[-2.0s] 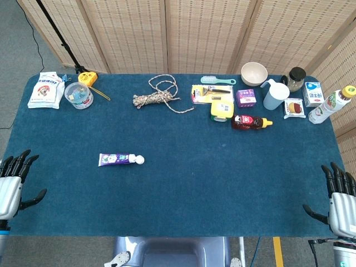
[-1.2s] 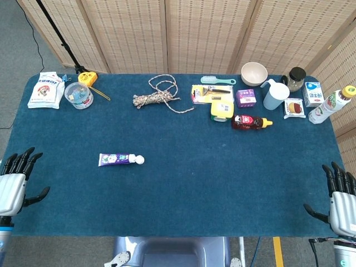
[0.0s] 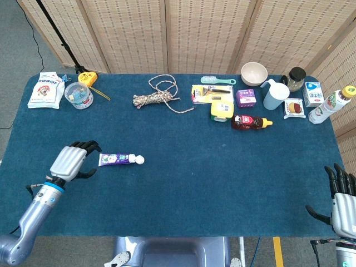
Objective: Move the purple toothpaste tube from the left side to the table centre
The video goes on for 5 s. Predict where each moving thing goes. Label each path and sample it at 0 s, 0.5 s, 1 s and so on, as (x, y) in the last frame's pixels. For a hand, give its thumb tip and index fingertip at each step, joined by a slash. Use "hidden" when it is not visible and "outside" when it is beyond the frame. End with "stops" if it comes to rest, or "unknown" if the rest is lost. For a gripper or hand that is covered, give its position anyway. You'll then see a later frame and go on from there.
purple toothpaste tube: (120, 160) (120, 160) (120, 160) (120, 159) (119, 159) (120, 157) (130, 159) (150, 165) (162, 165) (173, 165) (184, 165)
left robot hand: (95, 170)/(101, 151) (114, 167)/(121, 148) (125, 167)/(130, 150) (126, 165)/(131, 152) (126, 165)/(130, 154) (127, 164)/(132, 152) (136, 164)/(143, 154) (155, 171)/(165, 161) (167, 171)/(177, 161) (179, 171)/(187, 161) (190, 171)/(197, 161)
right robot hand: (306, 206)/(325, 166) (310, 207)/(329, 169) (315, 209)/(337, 170) (320, 211)/(344, 173) (323, 212)/(348, 174) (317, 208)/(340, 168) (298, 199)/(315, 159) (268, 190)/(280, 148) (246, 186)/(255, 145) (235, 182)/(244, 142) (226, 180)/(236, 139)

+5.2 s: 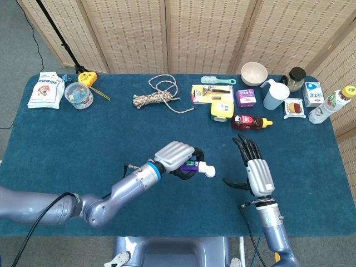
purple toothpaste tube: (188, 165) (192, 165) (194, 164) (194, 164) (193, 166) (190, 169) (189, 169) (179, 164) (180, 162) (187, 162) (195, 164)
left robot hand: (195, 171)/(201, 161) (199, 171)/(206, 161) (201, 170)/(208, 159) (201, 170)/(208, 160) (201, 172)/(207, 162) (198, 174)/(205, 165) (198, 174)/(204, 165) (187, 169)/(193, 159) (188, 167)/(195, 158) (195, 168)/(202, 158) (202, 169)/(209, 160)
right robot hand: (223, 179)/(233, 138) (217, 176)/(228, 136) (215, 175)/(226, 136) (215, 176)/(225, 134) (217, 176)/(226, 133) (214, 174)/(223, 132) (213, 172)/(222, 131) (225, 170)/(236, 127) (237, 161)/(248, 134) (249, 155)/(246, 138) (260, 150)/(241, 141)

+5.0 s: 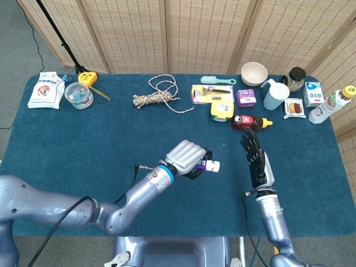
purple toothpaste tube: (195, 164) (201, 165) (203, 164) (207, 164) (211, 164) (212, 165) (211, 165) (211, 166) (211, 166) (208, 166) (195, 167)
left robot hand: (202, 169)/(209, 160) (209, 171)/(216, 161) (214, 171)/(220, 160) (218, 170)/(225, 160) (222, 171)/(228, 160) (224, 171)/(230, 160) (224, 172)/(230, 161) (224, 173)/(230, 161) (224, 173)/(230, 161) (221, 173)/(228, 161) (207, 174)/(215, 162)
right robot hand: (260, 150)/(241, 141) (254, 149)/(238, 141) (248, 150)/(237, 140) (244, 149)/(235, 139) (241, 148)/(233, 138) (238, 148)/(231, 138) (235, 148)/(230, 138) (234, 148)/(230, 137) (235, 147)/(230, 136) (239, 146)/(235, 136) (248, 145)/(245, 135)

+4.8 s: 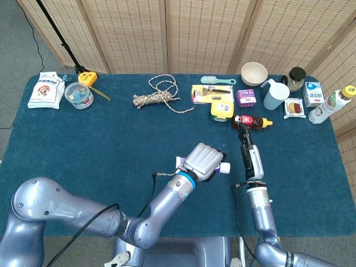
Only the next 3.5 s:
purple toothpaste tube: (202, 165) (184, 170) (183, 173) (190, 179) stops
left robot hand: (215, 172)/(223, 160) (195, 176)/(202, 166) (179, 177)/(192, 156) (157, 162)/(169, 138) (108, 154)/(114, 128) (66, 162)/(70, 138) (47, 175)/(50, 154) (40, 182)/(43, 161)
right robot hand: (243, 145)/(239, 136) (256, 144)/(254, 133) (263, 143)/(263, 130) (263, 145)/(272, 123) (258, 162)/(278, 125) (275, 172)/(288, 135) (290, 185)/(300, 147) (296, 194)/(308, 156)

